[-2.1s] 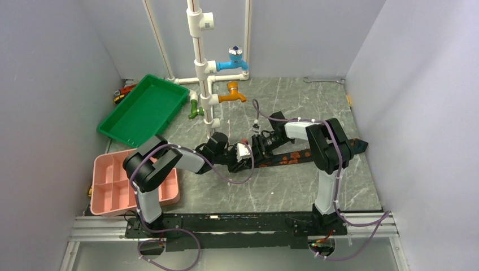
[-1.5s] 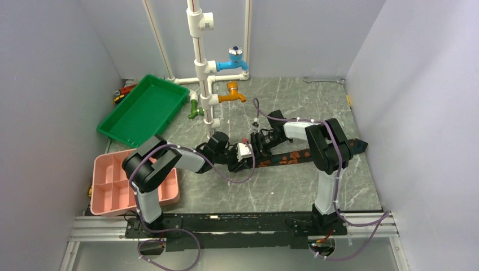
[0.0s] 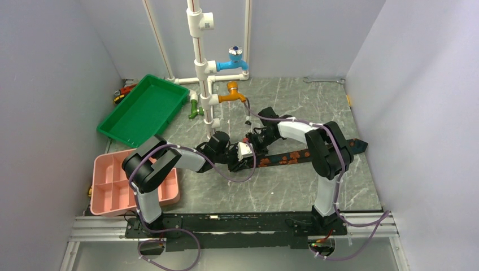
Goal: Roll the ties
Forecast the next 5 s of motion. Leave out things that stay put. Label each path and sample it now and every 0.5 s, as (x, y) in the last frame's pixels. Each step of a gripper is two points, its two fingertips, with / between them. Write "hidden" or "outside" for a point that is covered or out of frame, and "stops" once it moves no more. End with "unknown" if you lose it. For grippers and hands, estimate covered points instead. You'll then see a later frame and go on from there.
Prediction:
robot's left gripper: (248, 162)/(249, 168) (247, 160)/(249, 172) (246, 159)/(249, 171) (252, 160)/(253, 166) (248, 162)/(249, 169) (248, 162)/(249, 168) (248, 161)/(250, 170) (249, 156)/(251, 171) (258, 160)/(258, 166) (252, 160)/(253, 166) (252, 160)/(252, 166)
robot's right gripper: (244, 163)/(246, 163) (247, 163)/(247, 163) (251, 162)/(251, 162) (255, 162)/(255, 162) (252, 164)/(253, 164) (251, 160)/(255, 161) (252, 163)/(252, 163) (258, 165)/(258, 165) (259, 162)/(260, 163) (271, 152)/(274, 153) (275, 161)/(278, 162)

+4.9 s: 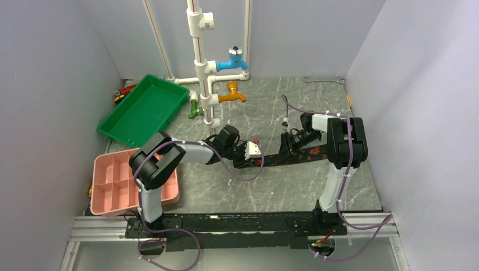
robot's left gripper: (252, 160)/(252, 166) (252, 160)/(252, 166) (251, 160)/(252, 165) (245, 153)/(246, 166) (245, 153)/(247, 168) (259, 156)/(258, 168) (257, 159)/(257, 165) (255, 158)/(255, 164) (252, 159)/(253, 165) stops
robot's right gripper: (276, 161)/(279, 163) (252, 157)/(256, 159) (248, 160)/(253, 162) (252, 161)/(253, 161) (258, 163)/(258, 164) (258, 163)/(258, 163) (266, 155)/(266, 156) (310, 156)/(311, 156) (318, 163)/(319, 163) (333, 149)/(334, 149) (341, 160)/(341, 160)

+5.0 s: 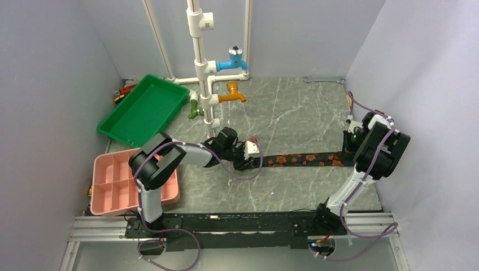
robot's left gripper: (253, 161)/(254, 168) (253, 161)/(254, 167) (253, 161)/(254, 167) (253, 161)/(254, 167) (253, 161)/(254, 167) (252, 159)/(254, 172) (240, 149)/(245, 168) (244, 140)/(249, 158) (249, 155)/(251, 171) (256, 160)/(257, 166) (255, 161)/(256, 167)
robot's right gripper: (341, 160)/(341, 160) (326, 140)/(335, 142) (267, 160)/(272, 162) (251, 157)/(257, 159) (248, 161)/(252, 162) (251, 162)/(251, 162) (254, 162)/(255, 162) (256, 162)/(257, 162) (256, 162)/(257, 162) (256, 161)/(258, 162) (257, 160)/(261, 161)

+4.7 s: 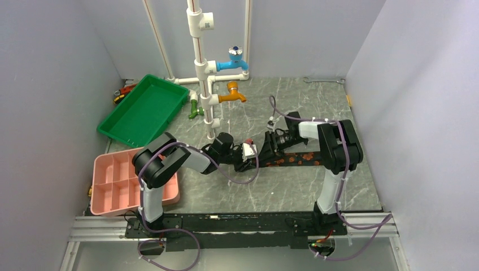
robot's left gripper: (254, 160)/(255, 167) (255, 161)/(256, 167) (255, 161)/(256, 167) (254, 158)/(257, 170) (254, 155)/(257, 170) (256, 160)/(256, 167) (257, 161)/(258, 168) (256, 158)/(258, 173) (266, 156)/(267, 167) (264, 161)/(265, 168) (265, 161)/(265, 168)
robot's right gripper: (258, 159)/(262, 162) (256, 163)/(260, 164) (255, 160)/(259, 162) (257, 162)/(258, 162) (260, 162)/(260, 162) (261, 160)/(265, 162) (257, 161)/(261, 162) (264, 161)/(264, 162) (269, 162)/(269, 162) (274, 157)/(280, 160) (266, 160)/(269, 162)

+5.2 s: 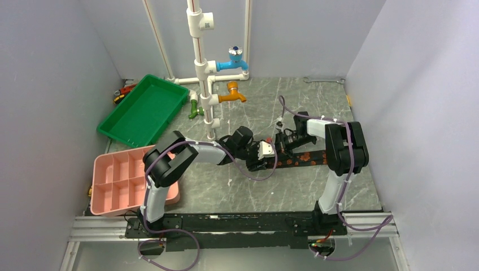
dark tie with orange flowers: (307, 159) (303, 158) (297, 158) (294, 159) (293, 160) (292, 160) (291, 161) stops
robot's left gripper: (265, 158)/(266, 169) (267, 156)/(267, 171) (274, 160)/(274, 166) (248, 163)/(249, 169) (248, 163)/(249, 169) (251, 158)/(253, 172) (263, 160)/(264, 168) (260, 162)/(261, 169) (260, 158)/(261, 170) (266, 159)/(266, 172) (267, 161)/(267, 169)
robot's right gripper: (268, 161)/(268, 162) (276, 164)/(276, 164) (277, 163)/(277, 164) (260, 155)/(267, 158) (254, 161)/(256, 162) (262, 165)/(262, 165) (263, 164)/(263, 164) (263, 156)/(269, 159) (261, 163)/(262, 164) (269, 164)/(269, 164) (270, 161)/(274, 163)

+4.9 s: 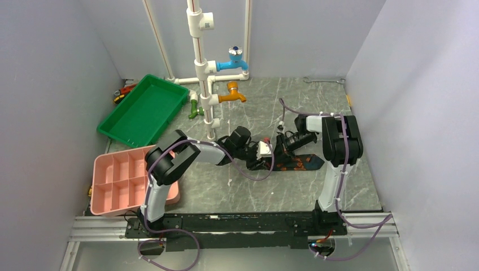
dark tie with orange flowers: (288, 162) (288, 162) (289, 165) (288, 167) (285, 166) (281, 166) (281, 165) (281, 165) (280, 166) (279, 164) (277, 163)
robot's right gripper: (270, 162)/(271, 164) (264, 159)/(267, 160) (269, 162)/(269, 162) (275, 165)/(275, 165) (275, 156)/(278, 157) (284, 169)/(289, 170) (286, 170)/(291, 171) (283, 166)/(284, 166) (286, 169)/(286, 169) (283, 165)/(283, 165) (282, 153)/(292, 154)

